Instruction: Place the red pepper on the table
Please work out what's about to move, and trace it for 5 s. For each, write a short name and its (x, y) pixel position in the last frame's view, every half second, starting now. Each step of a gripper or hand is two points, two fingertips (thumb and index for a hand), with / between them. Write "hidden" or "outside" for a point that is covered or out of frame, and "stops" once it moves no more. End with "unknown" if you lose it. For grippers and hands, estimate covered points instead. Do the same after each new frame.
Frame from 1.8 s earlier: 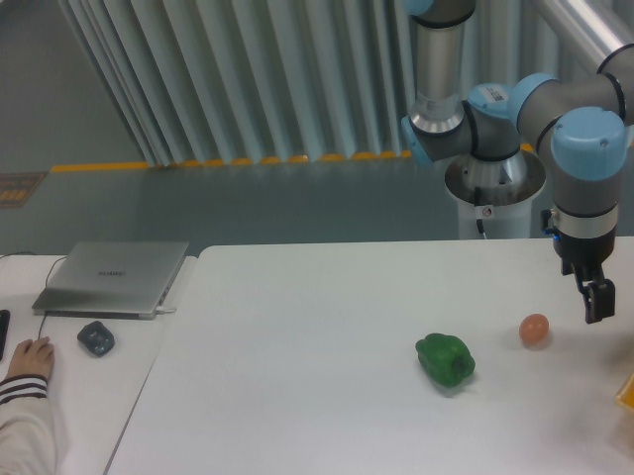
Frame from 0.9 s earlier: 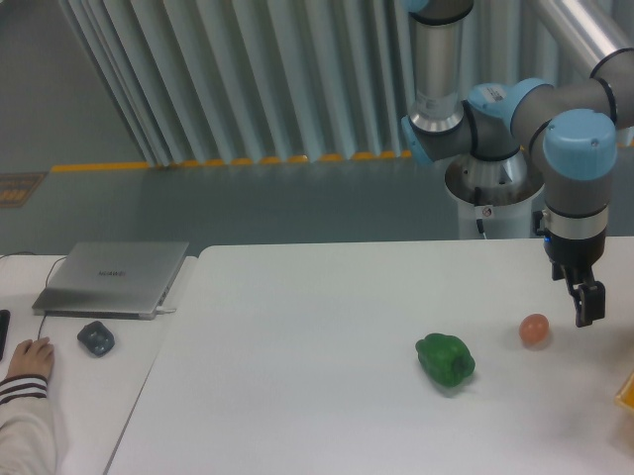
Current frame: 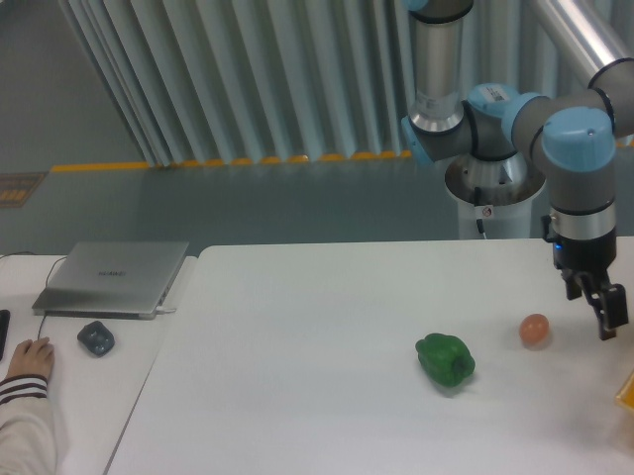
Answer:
yellow basket: (628, 394) (628, 394) (628, 394) (628, 394) (628, 394) (628, 394) (628, 394) (628, 394) (628, 395) (629, 404) (629, 411)
human hand: (13, 358)/(28, 339) (13, 358)/(28, 339) (13, 358)/(28, 339) (13, 358)/(28, 340) (13, 358)/(28, 341) (13, 358)/(28, 341) (13, 358)/(28, 340) (13, 358)/(28, 339) (4, 354)/(11, 336) outside outside
gripper: (606, 335)/(574, 299) outside/(615, 303) outside outside outside outside outside outside outside outside outside

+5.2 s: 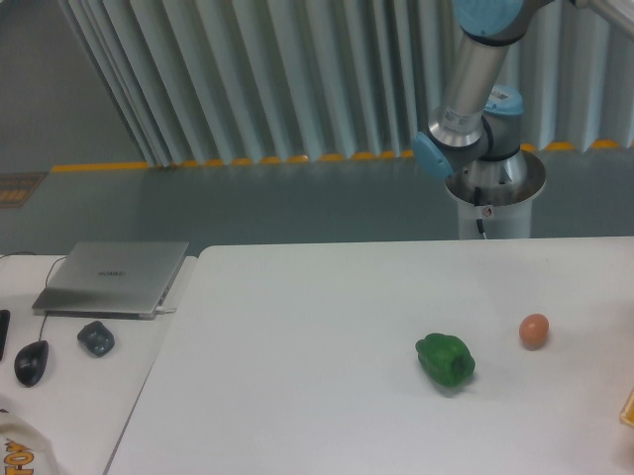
human hand: outside outside outside outside (1, 372)/(11, 356) (0, 365)/(5, 348) (0, 352)/(4, 332) (9, 354)/(21, 334) (11, 353)/(25, 334) (14, 354)/(29, 335) (14, 355)/(30, 336)

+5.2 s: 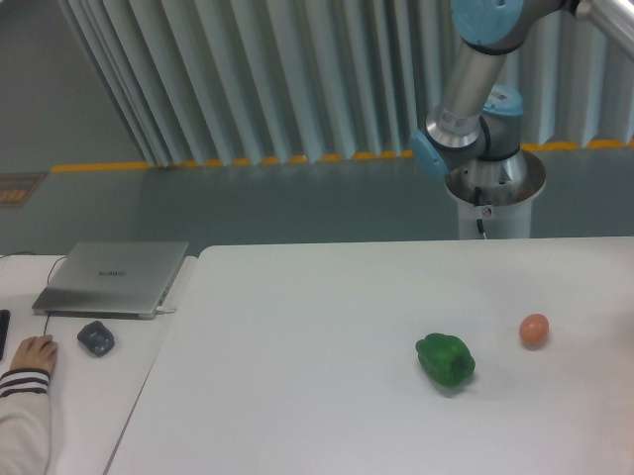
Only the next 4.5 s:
red pepper: hidden hidden hidden hidden (582, 334) (550, 360) (528, 373) (520, 374) stops
gripper: outside outside outside (632, 309)/(627, 291) (580, 342)/(569, 324) (557, 361)/(545, 345) (531, 377)/(519, 361) (531, 383)/(512, 357) (537, 388)/(508, 348) (558, 372)/(531, 329)

